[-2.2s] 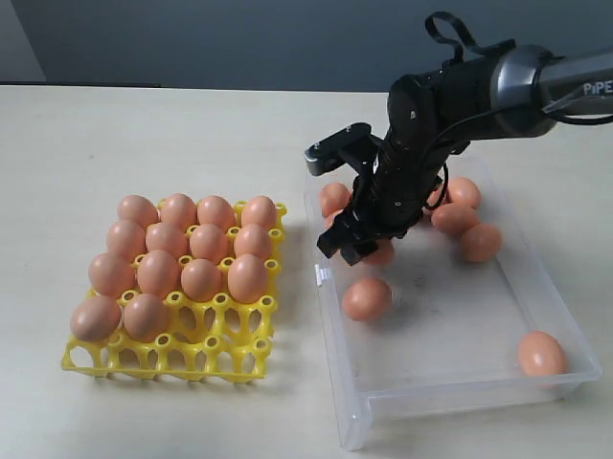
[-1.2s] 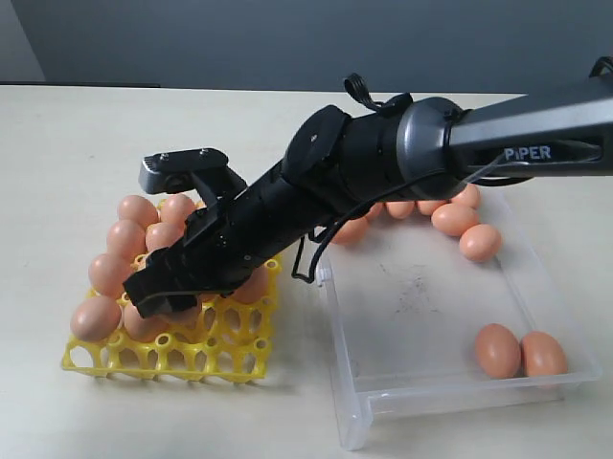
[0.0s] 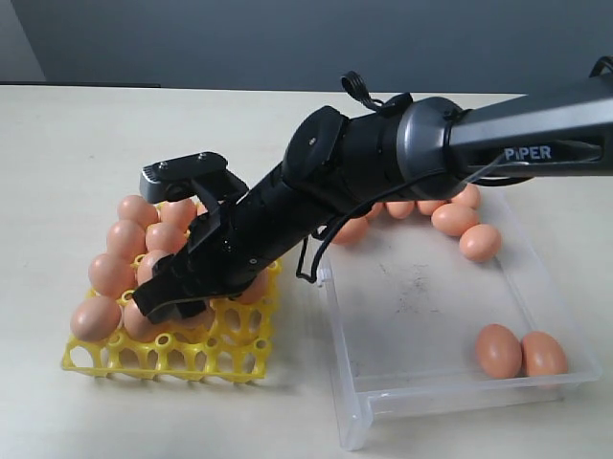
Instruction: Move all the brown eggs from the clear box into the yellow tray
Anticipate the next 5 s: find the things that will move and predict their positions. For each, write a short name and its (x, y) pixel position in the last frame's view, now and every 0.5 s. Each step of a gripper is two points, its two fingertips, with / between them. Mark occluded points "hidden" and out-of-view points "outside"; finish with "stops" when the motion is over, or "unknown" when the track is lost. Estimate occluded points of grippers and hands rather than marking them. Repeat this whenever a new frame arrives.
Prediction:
brown egg: (480, 243) (480, 243) (480, 243) (484, 248) (501, 271) (499, 273) hidden hidden hidden hidden hidden
robot's right gripper: (148, 314)/(188, 291) (141, 308)/(193, 279) (399, 215)/(450, 186) (431, 242)/(480, 221) (452, 265)/(495, 242) (466, 280)/(509, 257) (450, 263)/(489, 245) (298, 217)/(334, 192) (287, 233)/(323, 206) (291, 222)/(326, 193) (326, 203)/(364, 174)

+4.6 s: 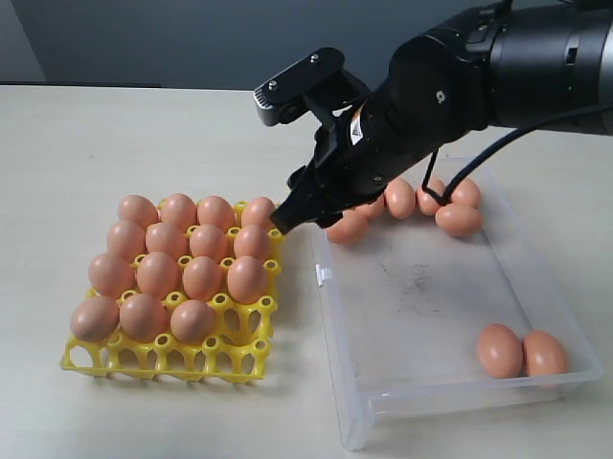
brown egg: hidden hidden (269, 225) (248, 280) (231, 314) (230, 316) (232, 318) hidden hidden (239, 324) (239, 324)
robot's right gripper: (300, 212)/(335, 184) (329, 211)/(368, 184) (257, 257)/(294, 222) (217, 329)/(253, 285) (218, 351)/(252, 307) (218, 350)/(251, 305) (219, 349)/(251, 304) (221, 359)/(256, 309) (273, 193)/(277, 190) (278, 195)/(281, 193) (300, 175)/(300, 175)

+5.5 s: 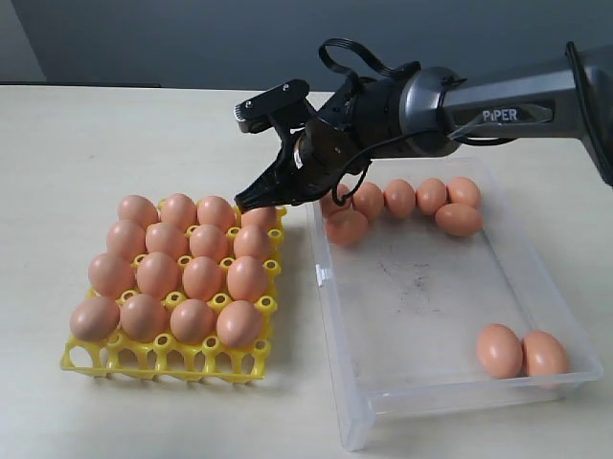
brown egg: (193, 321) (185, 325) (177, 330) (170, 334) stops
brown egg: (239, 324) (231, 329) (224, 334) (216, 339) stops
yellow egg tray: (176, 292) (169, 296) (162, 300) (155, 304) stops
robot's right gripper: (288, 191)/(288, 191) (279, 194)/(279, 194) (252, 203)/(252, 203) (254, 176)/(254, 176) (208, 224)/(208, 224) (186, 109)/(187, 109) (266, 116)/(266, 116) (221, 31)/(221, 31) outside outside outside

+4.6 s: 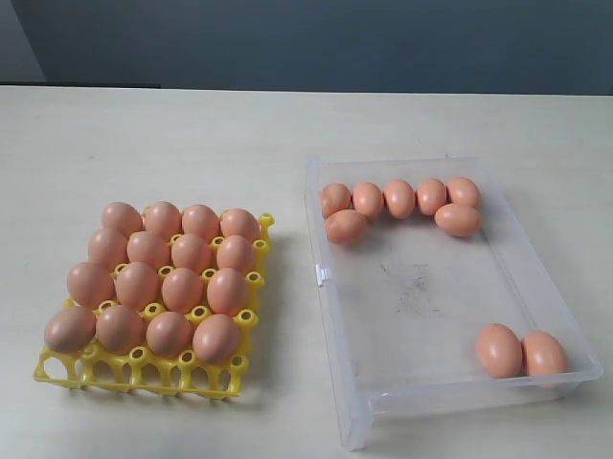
robot's right gripper: outside outside outside outside outside outside outside (595, 98)/(595, 98) (304, 237)/(305, 237) (273, 390)/(273, 390) (214, 408)/(214, 408)

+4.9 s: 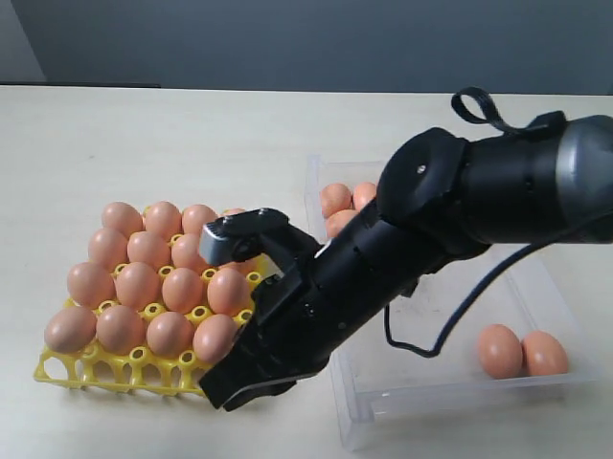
brown egg: (170, 334) (170, 334) (170, 334) (173, 331) (178, 328) (182, 324) (189, 317) stops
brown egg: (216, 339) (216, 339) hidden hidden hidden hidden hidden (237, 315) stops
yellow egg tray: (155, 304) (155, 304) (155, 304) (158, 302) (160, 299) (163, 296) (168, 292) stops
robot's right gripper: (222, 403)/(222, 403) (198, 405)/(198, 405) (197, 389)/(197, 389) (198, 369)/(198, 369) (195, 369)/(195, 369) (213, 361)/(213, 361) (206, 357)/(206, 357) (225, 124)/(225, 124) (338, 8)/(338, 8) (579, 83)/(579, 83) outside

